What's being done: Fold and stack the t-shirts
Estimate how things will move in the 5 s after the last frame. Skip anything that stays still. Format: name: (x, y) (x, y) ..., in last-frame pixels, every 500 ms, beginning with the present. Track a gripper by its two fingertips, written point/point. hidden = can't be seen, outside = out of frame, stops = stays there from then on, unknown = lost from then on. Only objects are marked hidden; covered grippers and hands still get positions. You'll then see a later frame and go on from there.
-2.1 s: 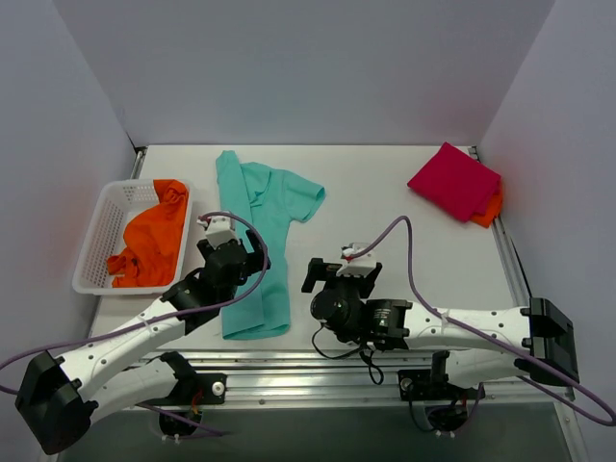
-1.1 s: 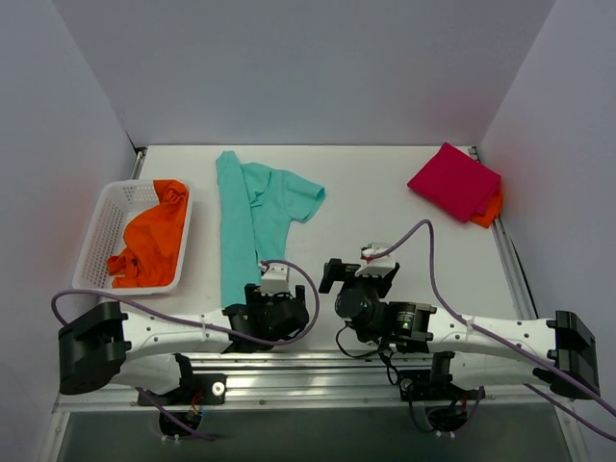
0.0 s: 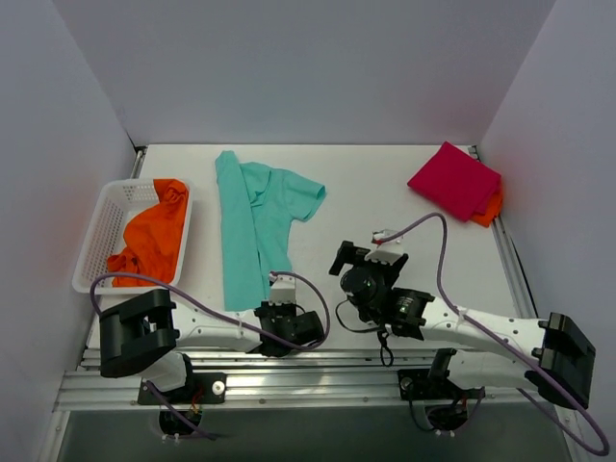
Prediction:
teal t-shirt: (261, 241) (261, 243) (260, 243) (260, 243) (270, 236) (329, 245) (391, 264) (348, 279) (312, 274) (300, 259) (298, 247)
robot's left gripper: (282, 315)/(282, 315) (277, 313)/(277, 313) (271, 317)/(271, 317) (270, 318)/(270, 318) (263, 317)/(263, 317) (252, 262)/(252, 262) (225, 223)/(225, 223) (216, 190)/(216, 190) (231, 176)/(232, 176) (238, 170)/(238, 170) (213, 160)/(237, 148)
robot's right gripper: (341, 251)/(375, 258) (314, 200)/(341, 205) (305, 182)/(331, 187) (314, 189)/(335, 194) (327, 196)/(327, 196) (425, 141)/(425, 141) (596, 202)/(596, 202) (473, 125)/(473, 125) (389, 144)/(389, 144) (357, 159)/(368, 164) (373, 144)/(399, 156)

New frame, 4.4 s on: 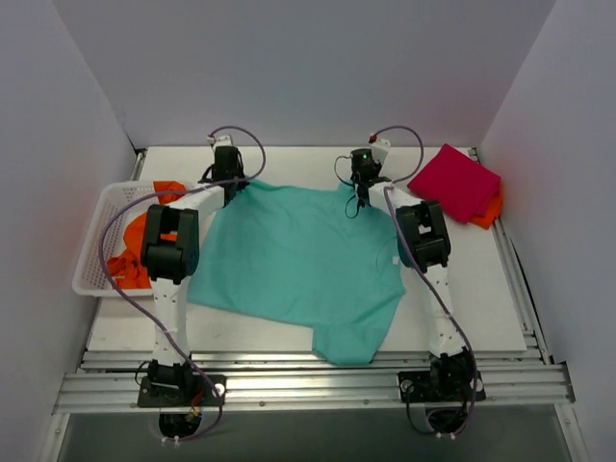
teal t-shirt: (300, 261) (298, 249) (296, 238) (302, 236) (309, 233) (316, 222) stops
robot's left gripper: (240, 177)/(240, 177) (215, 156)/(239, 144) (215, 170)/(243, 157) (221, 229)/(247, 215) (219, 228)/(245, 214) (216, 229)/(241, 213) (200, 223)/(228, 204) (223, 269)/(254, 260) (239, 262)/(268, 249) (211, 306)/(240, 287) (214, 306)/(242, 288)
robot's right gripper: (362, 169)/(364, 170) (371, 145)/(397, 157) (374, 167)/(374, 167) (343, 239)/(343, 239) (371, 243)/(371, 243) (366, 222)/(366, 222) (365, 207)/(393, 223) (375, 254)/(406, 267) (382, 252)/(407, 270) (386, 284)/(412, 303) (373, 304)/(398, 319)

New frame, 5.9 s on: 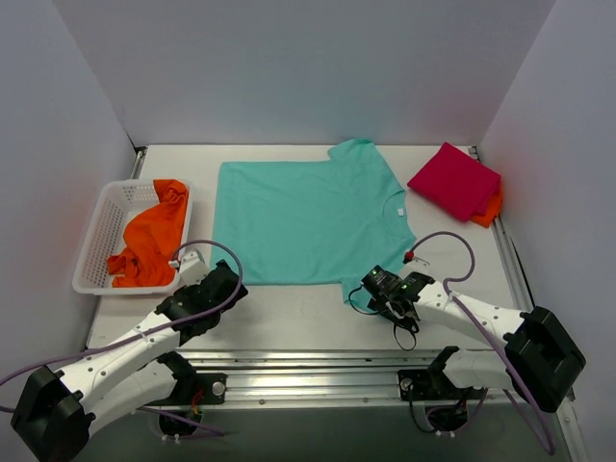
robot's left gripper: (211, 303)/(239, 284) (210, 301)/(237, 282) (210, 302)/(237, 283) (203, 305)/(228, 284) (202, 300)/(226, 279) (203, 296)/(222, 278) (213, 286)/(227, 274) (223, 281)/(223, 281) (219, 285)/(219, 285) (222, 266)/(222, 266) (219, 252)/(219, 252)
robot's right gripper: (381, 308)/(398, 317) (380, 314)/(392, 320) (389, 311)/(389, 311) (391, 299)/(391, 299) (391, 296)/(391, 296) (391, 296)/(391, 296) (391, 295)/(391, 295) (397, 295)/(397, 295) (399, 292)/(399, 292) (384, 259)/(384, 259) (378, 225)/(378, 225)

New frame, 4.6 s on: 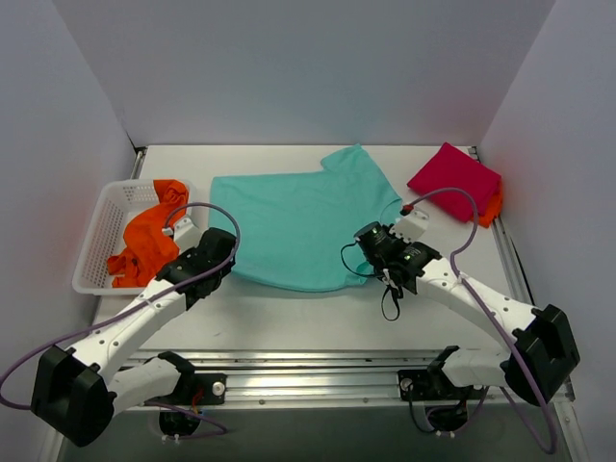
teal t-shirt: (311, 226) (312, 220) (313, 219) (312, 214) stops
robot's left gripper: (221, 262)/(221, 262) (222, 247)/(222, 247) (226, 238)/(226, 238) (219, 232)/(219, 232) (217, 238)/(219, 236) (208, 239)/(228, 218) (207, 182)/(229, 163) (208, 183)/(227, 167) (221, 186)/(239, 172) (227, 201)/(245, 189) (234, 209)/(239, 205)
robot's right gripper: (381, 252)/(381, 252) (377, 221)/(377, 221) (372, 218)/(372, 218) (363, 203)/(363, 203) (364, 207)/(364, 207) (355, 192)/(377, 205) (354, 151)/(382, 161) (370, 150)/(394, 160) (365, 164)/(376, 168) (363, 173)/(375, 178) (366, 191)/(366, 191)

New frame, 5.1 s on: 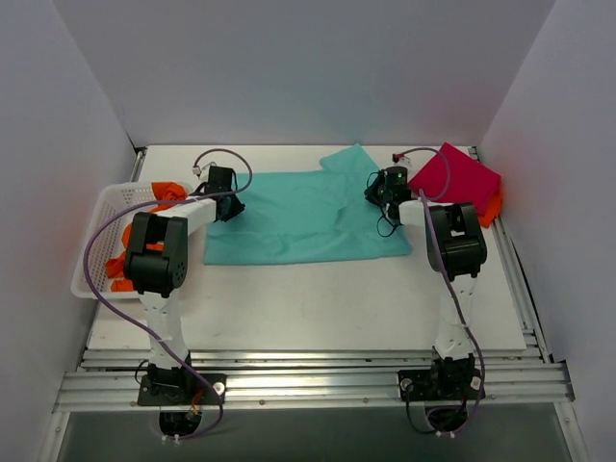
teal t-shirt: (311, 214) (313, 228) (316, 246) (317, 251) (317, 251) (317, 251) (317, 251) (319, 250) stops
robot's left gripper: (234, 213)/(240, 209) (238, 228)/(244, 224) (235, 256)/(250, 247) (224, 208)/(248, 194) (228, 215)/(250, 204) (229, 218)/(251, 208) (228, 225)/(250, 214) (222, 229)/(241, 217) (214, 222)/(231, 209) (218, 210)/(233, 197) (218, 214)/(232, 201)
robot's right gripper: (366, 191)/(366, 191) (375, 207)/(375, 207) (389, 223)/(390, 224) (371, 147)/(394, 157) (351, 160)/(370, 165) (348, 161)/(366, 166) (346, 168)/(351, 169) (355, 172)/(355, 172) (373, 174)/(373, 174) stops

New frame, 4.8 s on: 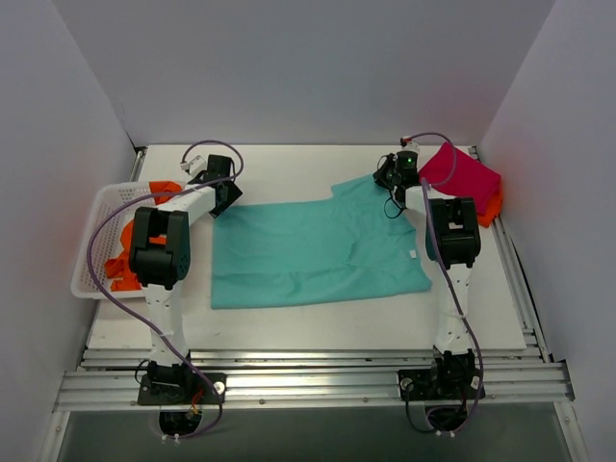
robot's left gripper: (219, 210)/(233, 197) (218, 217)/(232, 204) (210, 206)/(225, 192) (211, 209)/(226, 195) (218, 216)/(233, 203) (223, 208)/(228, 204) (222, 206)/(230, 201) (218, 201)/(235, 189) (221, 204)/(232, 198) (231, 200)/(231, 200) (234, 201)/(234, 201)
robot's right gripper: (375, 174)/(375, 174) (376, 174)/(376, 174) (376, 174)/(376, 174) (376, 174)/(376, 174) (376, 174)/(376, 174) (377, 174)/(377, 174) (377, 174)/(377, 174) (380, 175)/(380, 175) (389, 176)/(389, 176) (388, 176)/(388, 176) (369, 178)/(369, 178)

